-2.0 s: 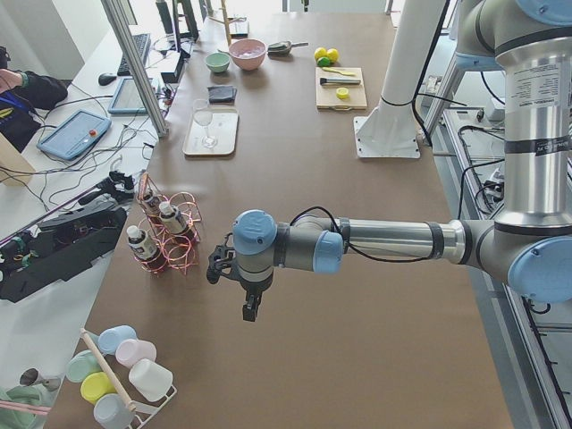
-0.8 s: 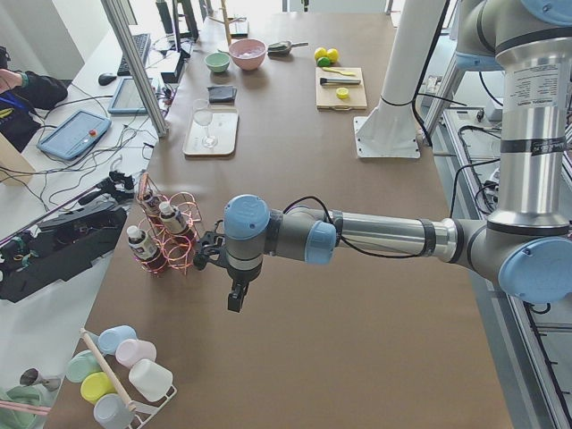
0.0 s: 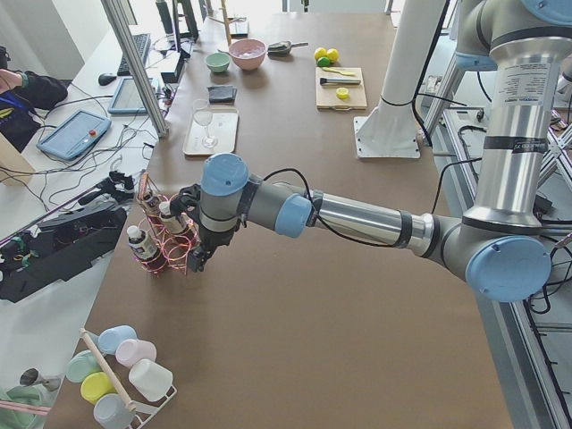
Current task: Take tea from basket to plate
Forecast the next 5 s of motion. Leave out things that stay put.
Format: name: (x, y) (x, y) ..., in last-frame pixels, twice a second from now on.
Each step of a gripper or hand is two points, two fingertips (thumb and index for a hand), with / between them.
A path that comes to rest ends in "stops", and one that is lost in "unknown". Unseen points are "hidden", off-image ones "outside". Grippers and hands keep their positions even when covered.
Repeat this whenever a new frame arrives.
copper wire basket: (167, 229) (167, 229) (167, 229) (167, 229) (167, 229) (167, 229) (167, 229) (167, 229) (167, 229) (170, 220) (174, 203)
tea bottle with white cap: (154, 208) (154, 208) (154, 208) (154, 208) (154, 208) (154, 208) (154, 208) (154, 208) (154, 208) (156, 199) (160, 179)
tea bottle with white cap: (146, 248) (146, 248) (146, 248) (146, 248) (146, 248) (146, 248) (146, 248) (146, 248) (146, 248) (148, 239) (152, 221)
tea bottle with white cap: (177, 223) (177, 223) (177, 223) (177, 223) (177, 223) (177, 223) (177, 223) (177, 223) (177, 223) (180, 215) (185, 197)
robot's left gripper: (188, 260)/(215, 239) (137, 232)/(171, 218) (121, 207)/(155, 195) (122, 188)/(155, 174) (118, 175)/(153, 166) (124, 181)/(157, 175) (127, 184)/(159, 179) (131, 190)/(163, 184) (144, 193)/(154, 192) (144, 193)/(152, 192) (135, 167)/(143, 167)

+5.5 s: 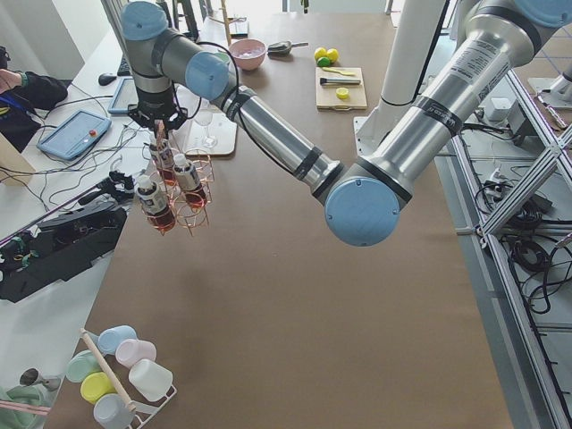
copper wire basket: (179, 188) (214, 174) (249, 160) (277, 147) (289, 135) (299, 125) (303, 123) stops
tea bottle with white cap: (164, 161) (196, 149) (228, 137) (254, 126) (269, 114) (283, 105) (290, 103) stops
tea bottle with white cap: (156, 204) (193, 191) (231, 178) (260, 164) (275, 149) (287, 137) (291, 134) stops
tea bottle with white cap: (189, 181) (223, 167) (257, 153) (284, 139) (297, 127) (307, 118) (311, 116) stops
person's hand: outside outside outside outside outside (16, 95)/(22, 103) (20, 121)/(18, 131) (21, 125)/(18, 135) stops
robot's left gripper: (166, 129)/(174, 130) (205, 103)/(214, 103) (238, 105)/(246, 104) (257, 89)/(265, 87) (277, 80)/(284, 78) (292, 78)/(298, 76) (296, 78)/(302, 77) (298, 77)/(304, 76) (297, 80)/(303, 80) stops
robot's right gripper: (312, 17)/(309, 9) (311, 16)/(308, 9) (309, 15)/(306, 8) (305, 14)/(302, 6) (299, 14)/(295, 6) (289, 26)/(286, 20) (280, 41)/(280, 35) (275, 57)/(277, 50) (281, 69)/(286, 62) (285, 77)/(290, 70) (290, 85)/(294, 78)

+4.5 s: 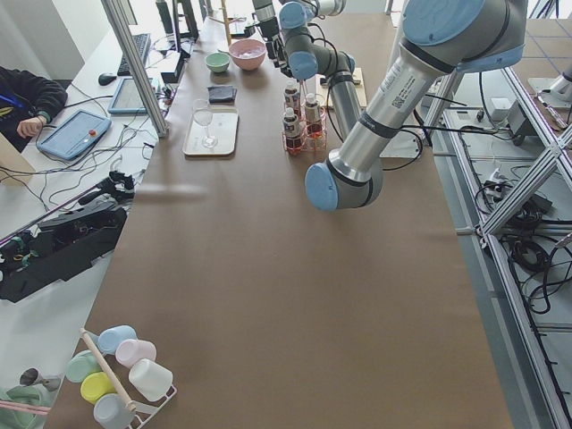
copper wire basket: (304, 122) (304, 122) (304, 122) (304, 122) (304, 121) (303, 121) (303, 121) (303, 121) (297, 106) (286, 111) (254, 144)
tea bottle with white cap: (292, 103) (292, 103) (292, 103) (292, 103) (291, 100) (287, 91) (279, 83) (253, 79) (228, 86) (221, 90) (216, 94)
tea bottle with white cap: (291, 131) (291, 131) (291, 131) (291, 131) (291, 131) (292, 131) (292, 131) (291, 131) (286, 119) (274, 127) (243, 162)
tea bottle with white cap: (313, 116) (313, 116) (313, 116) (313, 116) (313, 116) (312, 116) (311, 116) (311, 115) (306, 101) (295, 106) (263, 139)
robot's left gripper: (296, 82)/(302, 81) (296, 82)/(302, 81) (297, 81)/(303, 80) (298, 81)/(303, 80) (298, 80)/(303, 80) (298, 80)/(303, 79) (298, 81)/(303, 80) (298, 79)/(304, 78) (295, 68)/(301, 67) (273, 71)/(280, 70) (239, 113)/(246, 111)
robot's right gripper: (285, 77)/(290, 71) (290, 85)/(294, 79) (292, 89)/(296, 84) (294, 91)/(297, 87) (295, 92)/(296, 89) (289, 82)/(291, 79) (279, 59)/(282, 58) (249, 60)/(252, 58) (229, 69)/(233, 68) (222, 75)/(225, 73) (219, 81)/(221, 79)

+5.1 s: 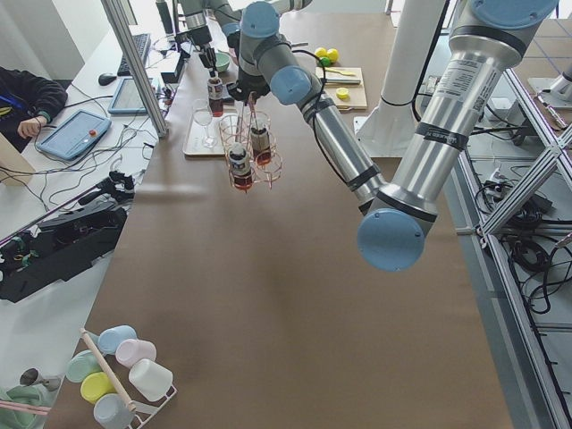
copper wire basket: (250, 147) (216, 197) (188, 219) (174, 219) (161, 220) (164, 220) (166, 221) stops
tea bottle with white cap: (240, 166) (201, 218) (167, 240) (152, 239) (137, 238) (142, 237) stops
tea bottle with white cap: (260, 142) (226, 189) (198, 212) (184, 213) (170, 214) (175, 213) stops
person's hand: (21, 125)/(19, 136) (21, 125)/(19, 136) (21, 125)/(19, 136) (21, 125)/(19, 136) (21, 125)/(19, 136) (21, 125)/(19, 136) (21, 125)/(19, 136) (21, 125)/(19, 136) (18, 114)/(14, 123) (14, 100)/(8, 108) (10, 86)/(2, 92)
robot's left gripper: (235, 118)/(242, 117) (198, 163)/(206, 162) (157, 175)/(166, 176) (132, 174)/(141, 175) (126, 181)/(134, 182) (131, 182)/(139, 183) (133, 181)/(144, 183) (124, 178)/(156, 182) (125, 173)/(157, 177) (138, 155)/(172, 159) (147, 156)/(175, 143)
robot's right gripper: (218, 82)/(220, 80) (217, 85)/(218, 83) (218, 86)/(219, 84) (217, 86)/(219, 82) (215, 80)/(217, 77) (223, 71)/(224, 66) (241, 60)/(241, 53) (277, 45)/(275, 35) (293, 33)/(292, 23) (301, 25)/(301, 15) (303, 23)/(303, 15)

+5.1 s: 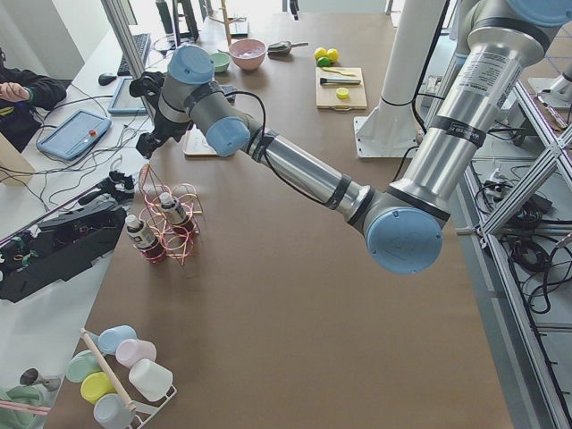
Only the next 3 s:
person's hand: (10, 85)/(2, 90) (13, 87)/(13, 95) (15, 89)/(23, 98) stops
robot's left gripper: (147, 157)/(174, 142) (153, 186)/(171, 162) (168, 238)/(180, 210) (208, 288)/(213, 258) (234, 318)/(235, 285) (248, 336)/(248, 301) (246, 338)/(246, 303)
robot's right gripper: (303, 23)/(303, 15) (299, 22)/(299, 13) (300, 8)/outside stops

